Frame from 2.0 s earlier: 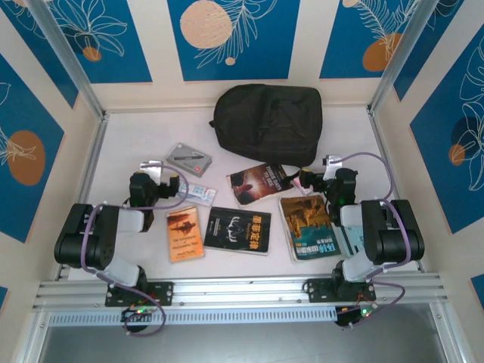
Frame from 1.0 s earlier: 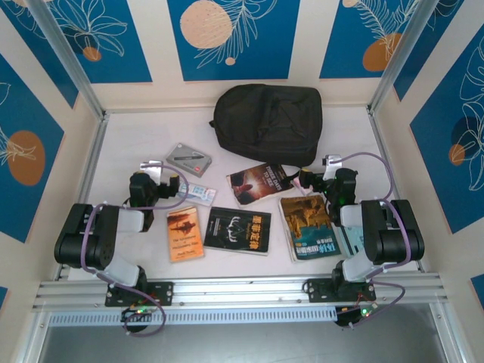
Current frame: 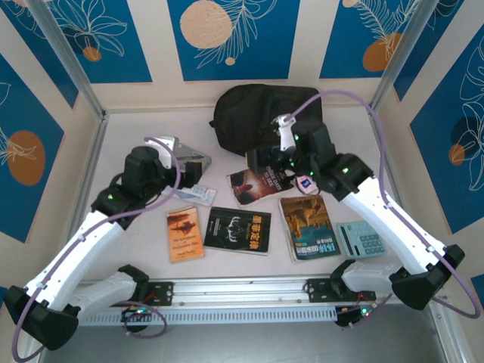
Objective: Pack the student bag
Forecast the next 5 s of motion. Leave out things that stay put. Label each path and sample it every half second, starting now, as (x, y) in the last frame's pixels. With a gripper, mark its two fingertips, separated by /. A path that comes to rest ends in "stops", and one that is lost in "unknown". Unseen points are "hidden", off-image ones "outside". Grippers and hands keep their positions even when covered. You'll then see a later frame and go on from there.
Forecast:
black backpack: (268, 124) (268, 124) (268, 124) (268, 124) (265, 129) (253, 153) (243, 181) (241, 186) stops
robot's left gripper: (169, 158)/(197, 163) (181, 154)/(209, 155) (203, 135)/(224, 129) (225, 136)/(227, 135) (224, 123)/(225, 122) (205, 150)/(206, 149) (184, 208)/(191, 204) (183, 210)/(197, 208) (182, 213)/(196, 211) (199, 216)/(213, 219) (208, 209)/(221, 212)
robot's right gripper: (251, 155)/(279, 147) (268, 169)/(294, 175) (281, 178)/(302, 190) (287, 181)/(302, 192) (304, 167)/(316, 178) (310, 169)/(323, 183) (295, 189)/(311, 202) (284, 211)/(296, 222) (289, 212)/(291, 214) (292, 195)/(304, 204) (284, 212)/(293, 230)

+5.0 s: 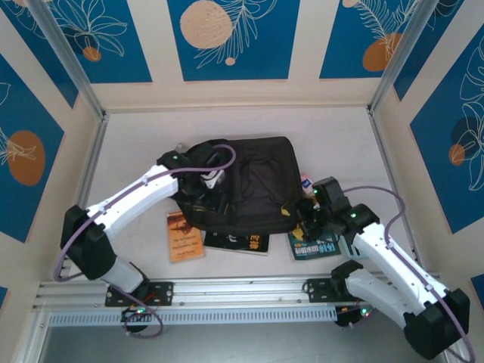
black backpack: (240, 186) (239, 187) (239, 186) (240, 186) (243, 184) (251, 182) (259, 175) (261, 163) stops
small pink packet: (305, 185) (305, 185) (305, 185) (305, 185) (307, 185) (313, 184) (319, 183) hidden hidden hidden hidden
robot's left gripper: (208, 209)/(221, 212) (213, 206)/(227, 209) (224, 215)/(237, 220) (233, 220)/(233, 220) (229, 208)/(229, 208) (219, 204)/(219, 204) (206, 195)/(206, 195) (218, 186)/(218, 186) (237, 180)/(237, 180) (236, 184)/(236, 184) (226, 194)/(226, 194)
robot's right gripper: (284, 212)/(294, 229) (276, 220)/(278, 226) (278, 219)/(278, 220) (278, 220)/(279, 221) (281, 218)/(281, 219) (288, 215)/(289, 216) (293, 205)/(294, 205) (302, 180)/(304, 181) (286, 172)/(298, 185) (261, 176)/(271, 191) (264, 193)/(265, 193)

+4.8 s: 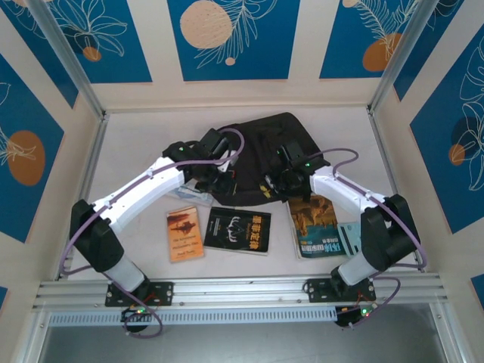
robot's left gripper: (231, 191)/(231, 191) (214, 195)/(214, 195) (215, 187)/(227, 188) (237, 191)/(250, 195) (241, 194)/(251, 197) (246, 196)/(246, 196) (233, 190)/(233, 190) (218, 181)/(218, 181) (241, 173)/(241, 173) (256, 182)/(256, 182) (258, 185)/(258, 185)
robot's right gripper: (263, 190)/(264, 191) (267, 195)/(267, 195) (266, 195)/(267, 196) (267, 196)/(268, 197) (268, 197)/(269, 198) (270, 197)/(271, 198) (271, 193)/(272, 194) (278, 190)/(279, 191) (286, 170)/(293, 174) (294, 176)/(305, 190) (272, 183)/(279, 199)

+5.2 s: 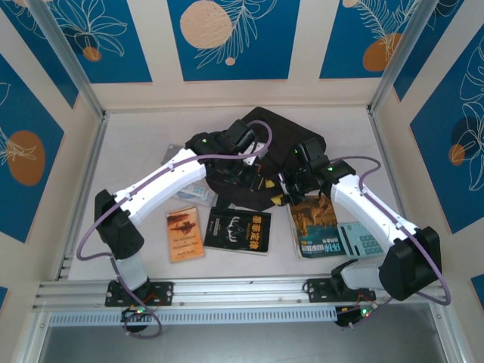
black backpack: (265, 159) (267, 162) (270, 164) (269, 165) (269, 166) stops
robot's left gripper: (258, 185)/(258, 185) (245, 191)/(245, 191) (224, 186)/(224, 186) (226, 188)/(235, 190) (234, 198)/(247, 202) (237, 205)/(246, 207) (240, 205)/(240, 205) (229, 194)/(229, 194) (235, 189)/(248, 191) (222, 200)/(235, 201) (227, 194)/(239, 194)
robot's right gripper: (268, 187)/(273, 197) (273, 198)/(273, 198) (280, 202)/(280, 203) (278, 205)/(278, 205) (276, 211)/(276, 211) (276, 212)/(276, 212) (276, 212)/(277, 212) (279, 210)/(279, 210) (279, 209)/(280, 209) (272, 219)/(273, 219) (270, 220)/(270, 220)

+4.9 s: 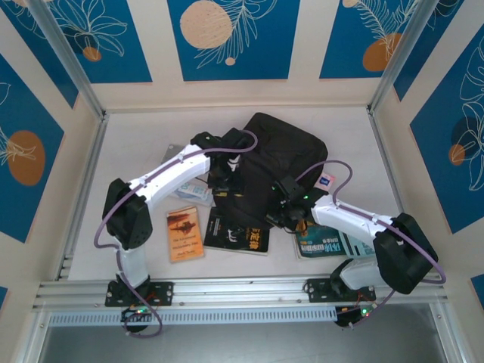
robot's left gripper: (226, 194)/(237, 194) (229, 197)/(242, 197) (227, 203)/(240, 203) (227, 206)/(233, 207) (229, 201)/(229, 201) (229, 187)/(229, 187) (234, 185)/(234, 185) (226, 188)/(226, 188) (228, 184)/(228, 184) (223, 183)/(223, 183) (218, 184)/(218, 184)
robot's right gripper: (270, 220)/(270, 220) (270, 220)/(270, 220) (270, 220)/(270, 220) (268, 220)/(268, 220) (268, 218)/(269, 218) (274, 203)/(283, 211) (257, 190)/(266, 208) (246, 194)/(254, 211) (263, 201)/(271, 220) (261, 207)/(261, 207) (268, 206)/(268, 207)

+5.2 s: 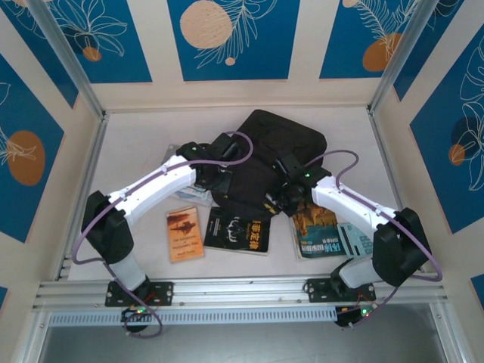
black backpack: (267, 163) (270, 162) (276, 161) (279, 164) (285, 167) (294, 172) (293, 176) stops
robot's left gripper: (218, 185)/(218, 185) (214, 181)/(214, 181) (228, 177)/(228, 177) (248, 180)/(248, 180) (266, 169)/(266, 169) (287, 186)/(287, 186) (285, 198)/(285, 198) (283, 199)/(283, 199) (271, 200)/(271, 200) (257, 195)/(257, 195) (245, 181)/(245, 181)
robot's right gripper: (269, 206)/(270, 206) (276, 202)/(277, 202) (284, 193)/(292, 199) (297, 189)/(307, 199) (315, 187)/(324, 198) (322, 191)/(330, 203) (307, 211)/(313, 229) (303, 211)/(308, 226) (303, 227)/(303, 227) stops

